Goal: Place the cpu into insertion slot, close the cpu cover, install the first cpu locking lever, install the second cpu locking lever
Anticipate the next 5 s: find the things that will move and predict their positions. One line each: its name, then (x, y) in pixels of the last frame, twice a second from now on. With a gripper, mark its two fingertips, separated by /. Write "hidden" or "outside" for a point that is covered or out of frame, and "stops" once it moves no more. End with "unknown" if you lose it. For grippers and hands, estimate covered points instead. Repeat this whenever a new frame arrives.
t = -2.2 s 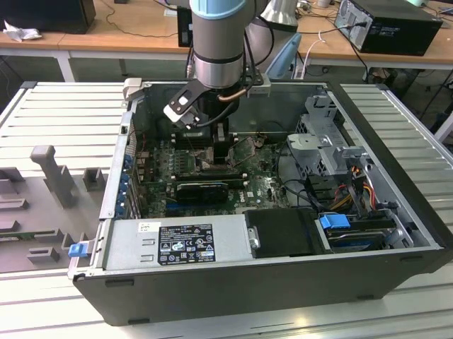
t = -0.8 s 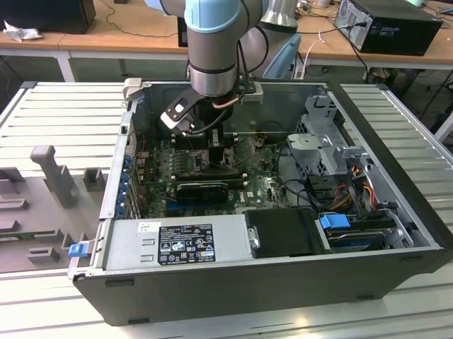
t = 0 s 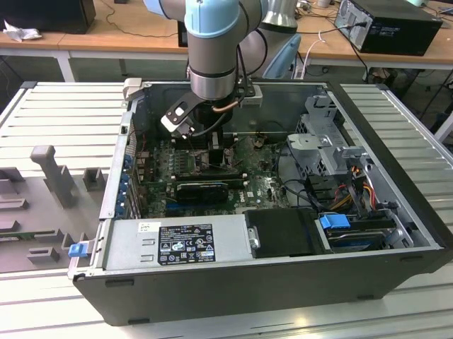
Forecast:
gripper: (213, 178)/(212, 163) (213, 178)/(212, 163) (213, 178)/(211, 161) (213, 178)/(211, 160) (213, 178)/(211, 161) (213, 175)/(212, 160) (213, 169)/(212, 164) (213, 165)/(213, 164) (213, 162)/(213, 162) stops

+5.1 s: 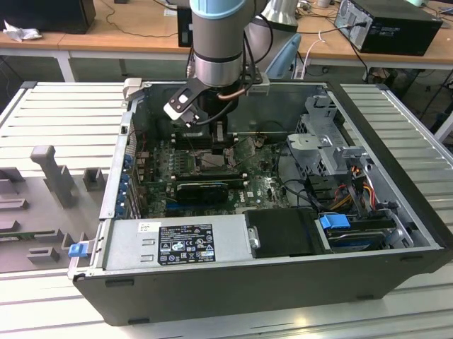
gripper: (216, 162)/(216, 162) (216, 160)/(216, 160) (217, 159)/(217, 159) (217, 159)/(217, 159) (217, 158)/(217, 158) (217, 156)/(217, 156) (217, 153)/(217, 153) (217, 150)/(217, 150) (217, 149)/(217, 148) (217, 146)/(217, 146) (222, 146)/(222, 146)

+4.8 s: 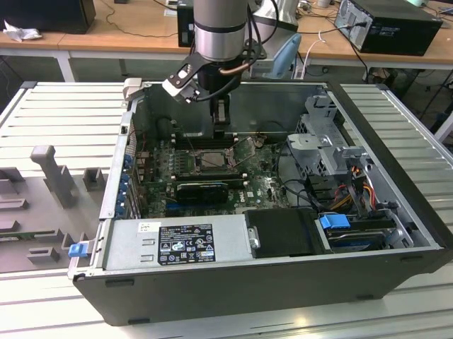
gripper: (219, 146)/(219, 146) (222, 145)/(222, 145) (224, 145)/(224, 145) (228, 145)/(228, 144) (232, 144)/(232, 144) (235, 144)/(235, 144) (239, 144)/(239, 144) (244, 144)/(244, 144) (248, 144)/(247, 144) (249, 146)/(249, 146) (259, 149)/(259, 149)

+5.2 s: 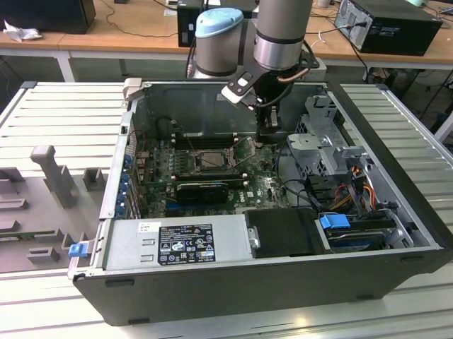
gripper: (262, 149)/(262, 149) (264, 152)/(264, 152) (261, 154)/(261, 154) (256, 154)/(256, 154) (254, 154)/(254, 154) (253, 154)/(253, 154) (252, 154)/(252, 154) (251, 154)/(251, 154) (251, 154)/(251, 154) stops

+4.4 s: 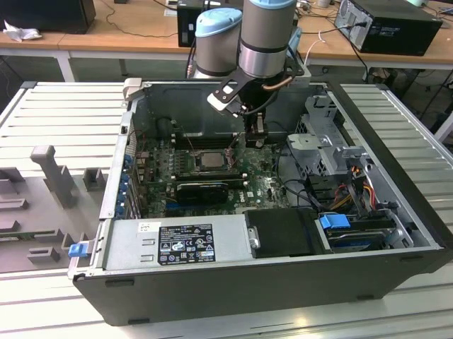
metal CPU socket cover: (236, 149) (235, 149) (234, 149) (234, 148) (233, 148) (231, 148) (230, 148) (227, 149) (220, 153) (214, 159) (214, 159)
gripper: (249, 154)/(249, 154) (248, 154)/(248, 154) (247, 154)/(247, 154) (246, 155)/(246, 154) (245, 155)/(244, 154) (243, 155)/(243, 154) (241, 155)/(241, 154) (235, 155)/(235, 155) (230, 158)/(230, 158) (225, 161)/(225, 160) (218, 162)/(218, 161)

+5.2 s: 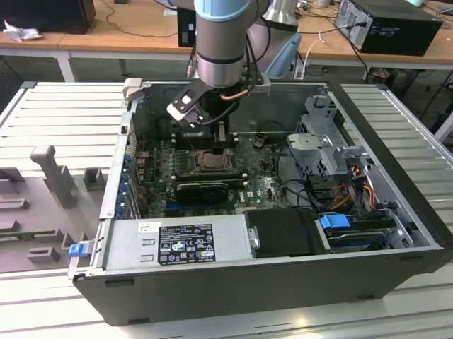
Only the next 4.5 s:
gripper: (216, 162)/(216, 161) (214, 162)/(214, 162) (213, 162)/(213, 162) (212, 162)/(212, 161) (212, 161)/(212, 161) (212, 160)/(212, 160) (212, 158)/(212, 158) (212, 156)/(212, 156) (212, 153)/(212, 152) (213, 149)/(213, 148)

